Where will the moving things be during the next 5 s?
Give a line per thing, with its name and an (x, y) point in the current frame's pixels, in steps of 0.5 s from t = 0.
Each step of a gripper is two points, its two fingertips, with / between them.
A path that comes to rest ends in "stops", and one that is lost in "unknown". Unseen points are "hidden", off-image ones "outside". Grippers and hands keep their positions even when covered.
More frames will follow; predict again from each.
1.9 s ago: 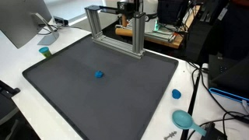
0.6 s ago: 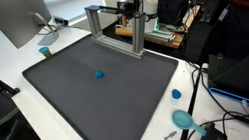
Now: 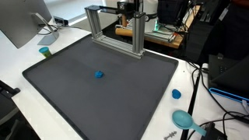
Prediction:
gripper: outside outside outside/(127, 2) (116, 2)/(128, 5) (114, 0)/(127, 4) (116, 1)/(128, 5) (118, 5)/(129, 8) (118, 7)/(128, 8) (120, 8)/(127, 9) stops

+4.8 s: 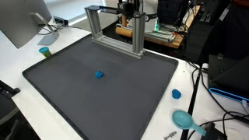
wooden roller with black grip block: (125, 23) (118, 24) (110, 25) (103, 26) (103, 26) (103, 27) (101, 40) (94, 52) (97, 58) stops
gripper: (121, 6)/(128, 8) (120, 6)/(126, 7) outside (100, 5)/(105, 7) (100, 4)/(105, 7) (101, 6)/(106, 8) (97, 22)/(103, 25) (89, 35)/(94, 39) (93, 42)/(97, 46) (93, 43)/(97, 47) (94, 44)/(98, 48)

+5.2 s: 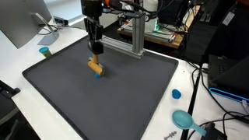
wooden roller with black grip block: (96, 58) (96, 59) (96, 61) (96, 63) (97, 64) (97, 64) (97, 64) (96, 64) (98, 64) stops
gripper: (92, 43)/(96, 47) (93, 44)/(97, 48) (94, 46)/(97, 50) (94, 49)/(97, 53) (95, 49)/(99, 53) (95, 50)/(98, 54) (94, 50)/(98, 54) (92, 50)/(95, 54) (93, 50)/(97, 55) stops

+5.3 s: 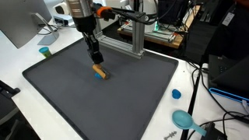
wooden roller with black grip block: (99, 65) (96, 66) (95, 67) (93, 67) (93, 66) (92, 66) (90, 67) (88, 68) (87, 68) (89, 66) (93, 62)
blue play dough lump: (99, 75) (98, 77) (97, 77) (97, 77) (97, 77) (96, 77) (95, 76) (93, 75) (91, 75) (91, 75) (93, 73)
gripper: (93, 52)/(96, 56) (91, 53)/(94, 57) (90, 53)/(92, 58) (89, 53)/(91, 58) (87, 52)/(90, 57) (86, 53)/(89, 58) (86, 53)/(88, 58) (83, 54)/(83, 59) (82, 55)/(83, 60) (84, 53)/(88, 57) (90, 48)/(94, 52)

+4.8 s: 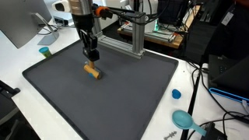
wooden roller with black grip block: (92, 64) (94, 61) (92, 57) (96, 58) (96, 57) (92, 48) (102, 46) (105, 48) (101, 49) (97, 42) (99, 42)
blue play dough lump: (92, 75) (94, 71) (92, 68) (94, 67) (95, 68) stops
gripper: (88, 50)/(92, 54) (91, 46)/(94, 50) (87, 43)/(90, 47) (91, 44)/(94, 48) (94, 45)/(98, 48) (85, 31)/(90, 35) (98, 31)/(106, 34) (101, 35)/(110, 37) (97, 36)/(106, 38) (92, 27)/(101, 27) (95, 29)/(103, 28)

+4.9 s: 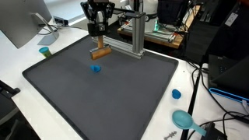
wooden roller with black grip block: (100, 42) (95, 43) (96, 47) (96, 50) (95, 53) (94, 55) (93, 53) (88, 48) (89, 48) (90, 53) (89, 54)
gripper: (95, 29)/(104, 27) (92, 32)/(100, 31) (93, 37)/(102, 36) (94, 41)/(102, 40) (92, 43)/(100, 42) (90, 45)/(98, 43) (90, 47)/(97, 44) (80, 32)/(89, 30) (83, 38)/(91, 36) (82, 42)/(89, 39) (80, 44)/(88, 41)

